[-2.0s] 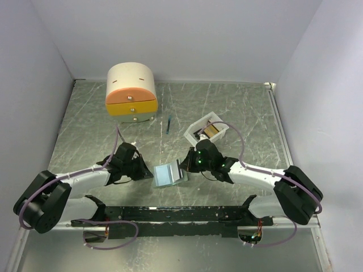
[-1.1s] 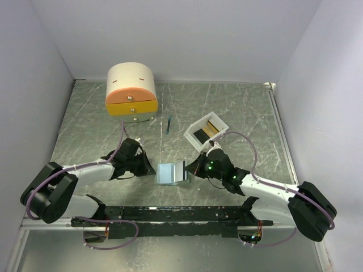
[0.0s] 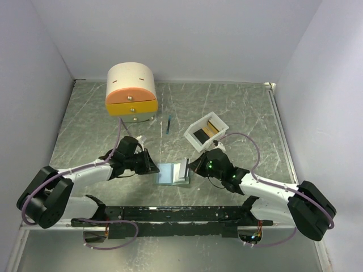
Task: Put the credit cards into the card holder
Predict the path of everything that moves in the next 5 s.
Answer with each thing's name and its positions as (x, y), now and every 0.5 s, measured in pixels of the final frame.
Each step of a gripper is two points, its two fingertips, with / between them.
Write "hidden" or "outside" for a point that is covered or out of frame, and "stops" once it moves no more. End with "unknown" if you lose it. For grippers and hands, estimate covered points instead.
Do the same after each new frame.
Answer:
silver credit card with black stripe: (184, 169) (179, 169) (178, 169) (177, 169) (177, 170) (176, 171) (176, 173) (176, 173) stops
robot's left gripper: (158, 171)/(159, 171) (157, 175)/(158, 174) stops
robot's right gripper: (189, 165)/(189, 166) (183, 165)/(184, 165) (182, 166)/(182, 167) (181, 167)/(182, 167) (181, 166)/(181, 166) (180, 168)/(180, 168) (180, 170)/(181, 170) (180, 172)/(181, 172) (178, 172)/(179, 172) (180, 171)/(183, 171) (176, 172)/(180, 172)

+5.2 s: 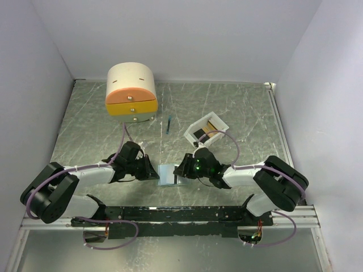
robot's left gripper: (158, 177)/(158, 177) (158, 177)/(158, 177) (158, 177)/(158, 177) (158, 176)/(158, 176) (158, 175)/(159, 175) (158, 174)/(159, 174) (157, 172)/(161, 171) (159, 172)/(162, 170) stops

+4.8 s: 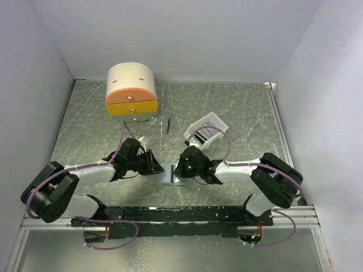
silver credit card with black stripe: (172, 173) (172, 173) (173, 173) (173, 173) (176, 173) (179, 174) stops
robot's left gripper: (160, 172)/(164, 170) (162, 172)/(164, 171) (162, 172)/(164, 171) (162, 172)/(165, 172) (164, 171)/(167, 170) (168, 171)/(171, 170) (174, 169)/(178, 168) (177, 169)/(180, 169) (174, 166)/(177, 165) (166, 166)/(170, 166) (151, 154)/(156, 154)
robot's right gripper: (174, 172)/(175, 172) (174, 172)/(175, 173) (176, 170)/(178, 170) (175, 172)/(176, 172) (175, 171)/(176, 171) (182, 169)/(183, 169) (188, 168)/(189, 168) (191, 168)/(192, 168) (187, 150)/(191, 150) (198, 121)/(204, 119) (203, 129)/(209, 125)

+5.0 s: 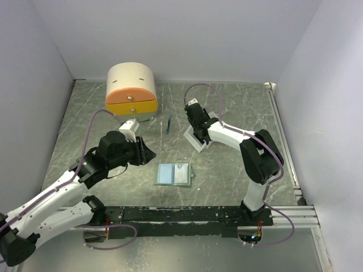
robot's left gripper: (151, 154)/(155, 154) (140, 151)/(146, 151) (139, 152)/(144, 152) (139, 152)/(144, 152) (139, 152)/(144, 152) (139, 152)/(144, 152) (139, 152)/(144, 152) (139, 152)/(145, 153) (139, 152)/(147, 153) (155, 157)/(161, 157) (165, 153)/(170, 152)
robot's right gripper: (203, 129)/(209, 125) (203, 130)/(207, 127) (203, 132)/(206, 130) (206, 129)/(208, 128) (207, 127)/(208, 126) (208, 126)/(208, 126) (208, 125)/(209, 125) (208, 125)/(208, 124) (204, 124)/(205, 124) (193, 126)/(194, 126) (182, 145)/(183, 145)

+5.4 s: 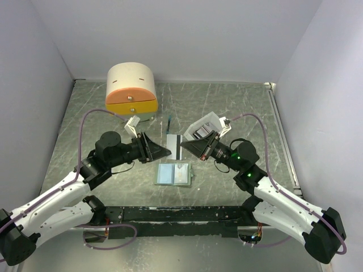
silver credit card with black stripe: (175, 147) (173, 150) (169, 154) (165, 171) (167, 174) (169, 175) (169, 175) (170, 175) (171, 175) stops
robot's left gripper: (166, 152)/(170, 151) (168, 151)/(168, 151) (164, 154)/(164, 154) (163, 170)/(163, 170) (165, 173)/(165, 173) (167, 174)/(167, 174) (167, 174)/(167, 174) (166, 175)/(166, 175) (167, 174)/(167, 174) stops
robot's right gripper: (181, 143)/(182, 143) (180, 146)/(180, 146) (182, 152)/(185, 152) (178, 165)/(183, 165) (182, 169)/(187, 169) (187, 173)/(190, 172) stops

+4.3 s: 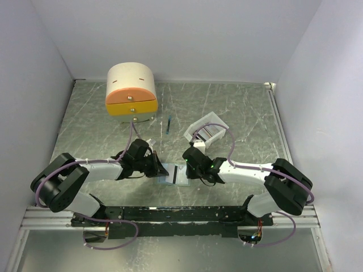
robot's left gripper: (167, 173)/(167, 173) (168, 173)/(168, 173) (168, 173)/(168, 173) (166, 173)/(169, 172) (166, 172)/(170, 170) (169, 173)/(171, 173) (170, 173)/(174, 171) (170, 172)/(174, 171) (173, 173)/(177, 172) (176, 173)/(180, 172) (167, 168)/(175, 166)
robot's right gripper: (187, 173)/(189, 173) (187, 173)/(189, 173) (187, 173)/(189, 173) (187, 174)/(190, 174) (189, 175)/(191, 175) (188, 175)/(190, 175) (188, 175)/(190, 175) (187, 175)/(189, 175) (187, 175)/(189, 175) (186, 174)/(188, 174) (186, 160)/(191, 159)

